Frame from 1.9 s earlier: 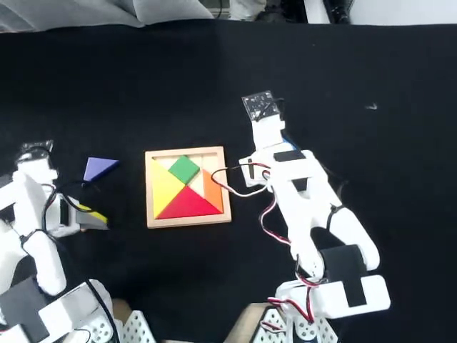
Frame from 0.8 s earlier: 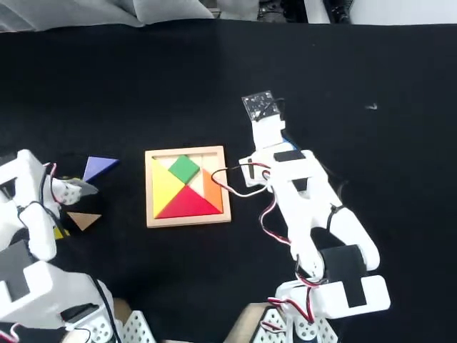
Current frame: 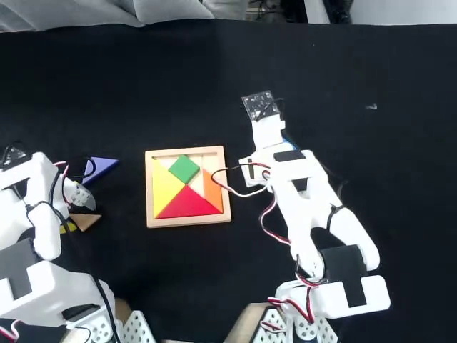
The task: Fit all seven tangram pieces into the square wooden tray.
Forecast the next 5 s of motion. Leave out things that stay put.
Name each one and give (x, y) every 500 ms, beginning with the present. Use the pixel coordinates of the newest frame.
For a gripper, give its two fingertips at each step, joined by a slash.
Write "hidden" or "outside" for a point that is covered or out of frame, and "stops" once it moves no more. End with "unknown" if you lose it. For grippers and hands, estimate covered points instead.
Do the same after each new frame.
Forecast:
small tan triangle: (84, 219) (92, 216) (101, 212) (105, 211) (105, 211) (105, 211) (105, 210) (106, 207) (110, 199) (159, 166) (196, 182)
left gripper: (95, 209)/(76, 229) (108, 191)/(90, 207) (121, 174)/(104, 185) (125, 173)/(107, 186) (121, 185)/(102, 203) (118, 196)/(97, 220) (118, 200)/(98, 223) (117, 203)/(101, 219) (122, 197)/(104, 209) (169, 168)/(148, 170) (206, 179)/(187, 180)
right gripper: (280, 159)/(275, 160) (280, 159)/(275, 160) (280, 159)/(275, 160) (280, 159)/(275, 160) (280, 159)/(275, 160) (280, 159)/(275, 160) (280, 159)/(275, 160) (280, 159)/(275, 160) (282, 158)/(277, 160) (293, 156)/(288, 157) (308, 155)/(303, 155)

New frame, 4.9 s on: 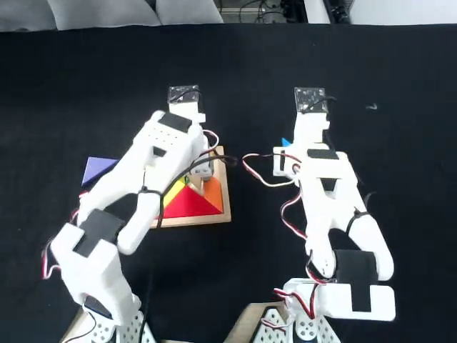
left gripper: (206, 179)/(187, 180) (208, 179)/(187, 180) (216, 174)/(186, 175) (211, 153)/(179, 154) (183, 149)/(157, 152) (149, 151)/(131, 156) (116, 153)/(105, 161) (109, 153)/(100, 161) stops
right gripper: (308, 155)/(303, 155) (308, 155)/(303, 155) (307, 155)/(302, 155) (307, 155)/(302, 155) (307, 153)/(300, 153) (307, 150)/(297, 151) (306, 148)/(294, 149) (305, 145)/(291, 151) (304, 143)/(288, 154) (303, 141)/(285, 156) (299, 142)/(286, 156)

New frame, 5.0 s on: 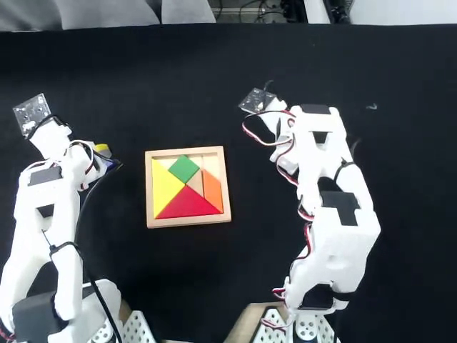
left gripper: (110, 153)/(101, 161) (110, 153)/(101, 161) (92, 168)/(84, 175) (75, 183)/(67, 190) (64, 191)/(57, 199) stops
right gripper: (299, 142)/(286, 156) (303, 133)/(289, 146) (253, 141)/(244, 156) (203, 149)/(198, 166) (172, 152)/(170, 169) (171, 149)/(169, 167) (174, 143)/(171, 164) (176, 141)/(172, 159) (173, 145)/(170, 160) (168, 145)/(165, 158) (185, 106)/(177, 116)

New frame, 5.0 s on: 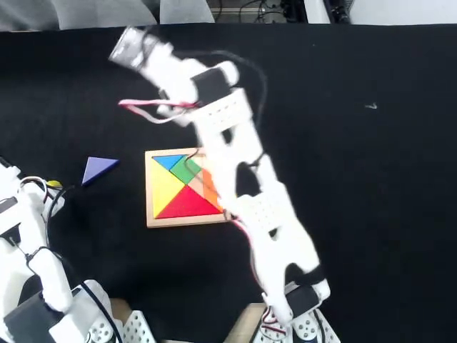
purple triangle: (97, 167) (97, 167) (97, 167) (97, 167) (97, 167) (97, 167) (97, 167) (97, 168) (96, 176) (89, 195) (86, 200)
left gripper: (64, 190)/(57, 197) (64, 190)/(57, 197) (64, 190)/(57, 197) (64, 191)/(58, 198) (80, 179)/(75, 184) (96, 168)/(91, 169) (107, 156)/(103, 156) (115, 148)/(111, 149) (119, 172)/(115, 172) (98, 199)/(93, 199) (79, 213)/(74, 213)
right gripper: (185, 106)/(177, 116) (227, 106)/(218, 116) (255, 152)/(245, 162) (256, 188)/(248, 195) (255, 188)/(247, 194) stops

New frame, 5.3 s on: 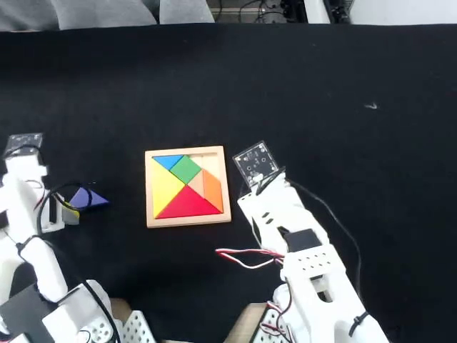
purple triangle: (86, 200) (86, 198) (86, 195) (89, 188) (89, 188) (89, 188) (89, 188) (89, 188) (89, 189) (93, 189) (95, 190)
left gripper: (79, 224)/(74, 224) (72, 212)/(68, 212) (72, 204)/(68, 205) (87, 181)/(83, 182) (101, 168)/(83, 184) (106, 171)/(81, 196) (108, 177)/(84, 199) (106, 177)/(82, 197) (104, 178)/(80, 195) (111, 172)/(86, 185) (120, 175)/(86, 188)

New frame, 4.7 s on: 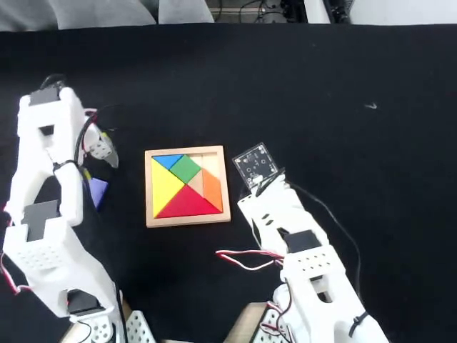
purple triangle: (95, 189) (95, 190) (95, 191) (123, 179) (152, 167) (175, 159) (190, 157) (206, 155) (212, 157) (212, 161) (211, 165)
left gripper: (116, 167)/(90, 179) (123, 180)/(83, 195) (117, 188)/(80, 199) (145, 174)/(109, 184) (173, 161)/(139, 170) (195, 151)/(163, 161) (209, 147)/(179, 160) (222, 143)/(195, 158) (227, 143)/(201, 160) (227, 146)/(201, 164) (226, 150)/(201, 168)
right gripper: (253, 189)/(245, 194) (253, 189)/(245, 194) (253, 189)/(245, 194) (263, 183)/(255, 188) (273, 178)/(264, 181) (282, 173)/(273, 175) (290, 168)/(281, 169) (298, 163)/(289, 164) (301, 161)/(292, 161) stops

